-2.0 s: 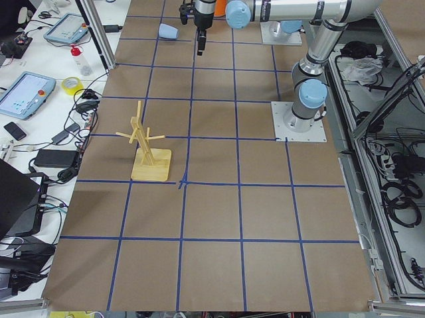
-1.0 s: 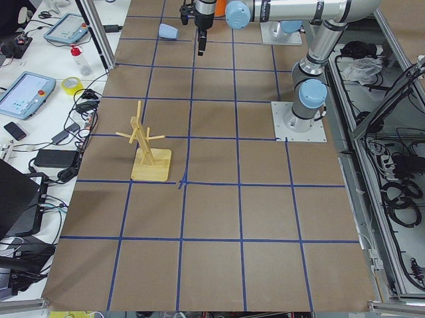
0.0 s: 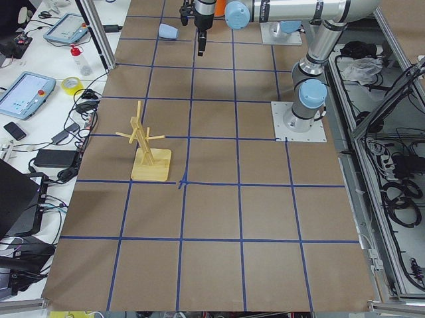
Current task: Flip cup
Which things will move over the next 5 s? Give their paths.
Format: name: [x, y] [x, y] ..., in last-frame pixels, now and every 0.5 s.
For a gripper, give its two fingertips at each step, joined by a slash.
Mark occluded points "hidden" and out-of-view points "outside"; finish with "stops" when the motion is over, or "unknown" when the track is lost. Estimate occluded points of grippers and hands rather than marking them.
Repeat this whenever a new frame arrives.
light blue cup: [168, 31] [168, 31] [168, 31] [167, 30] [168, 30] [168, 29] [169, 29] [172, 35] [177, 43] [183, 52] [184, 61]
left gripper: outside outside [171, 32]/[172, 27] [169, 34]/[169, 28] [168, 35]/[168, 29] [167, 36]/[168, 30] [166, 36]/[167, 30] [168, 40]/[173, 36] [172, 44]/[182, 44] [175, 48]/[190, 52] [177, 57]/[192, 60]

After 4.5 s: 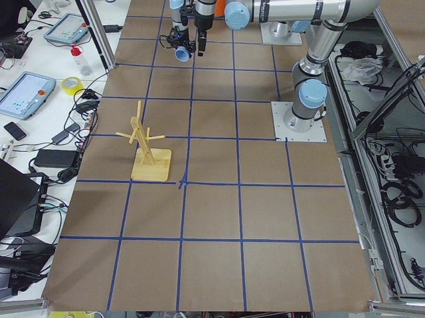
light blue cup: [183, 52] [184, 61] [185, 71] stops
left gripper: [175, 48]/[191, 52] [177, 57]/[192, 60] [178, 67]/[193, 69] [176, 64]/[191, 68] [173, 59]/[188, 65] outside outside outside outside outside outside
right gripper: [201, 56]/[203, 52] [201, 56]/[203, 52] [201, 56]/[203, 52] [201, 56]/[203, 52] [200, 58]/[202, 53] [194, 66]/[196, 62] [188, 74]/[189, 69] [181, 81]/[182, 76] [177, 85]/[178, 79] stops

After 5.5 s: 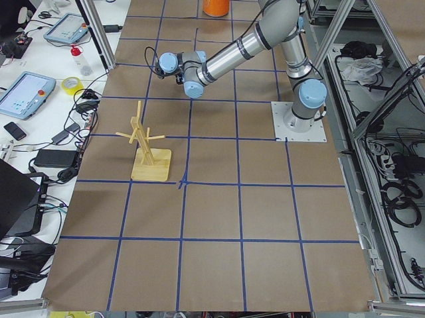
light blue cup: hidden hidden hidden [178, 72] [171, 81] [165, 91] [161, 98] [158, 105] [159, 106] stops
right gripper: [179, 83]/[181, 78] [180, 81]/[181, 77] [180, 79]/[181, 76] [178, 75]/[179, 72] [171, 81]/[172, 78] [165, 88]/[166, 85] [161, 95]/[162, 92] [158, 101]/[159, 98] [158, 99]/[160, 95] [158, 96]/[160, 92] [160, 91]/[163, 86]

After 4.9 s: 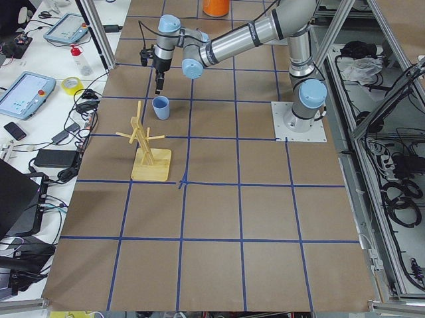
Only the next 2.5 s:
right gripper: [157, 94]/[160, 89] [177, 74]/[178, 69] [196, 53]/[196, 48] [205, 41]/[205, 36] [202, 42]/[202, 37] [199, 43]/[200, 38]

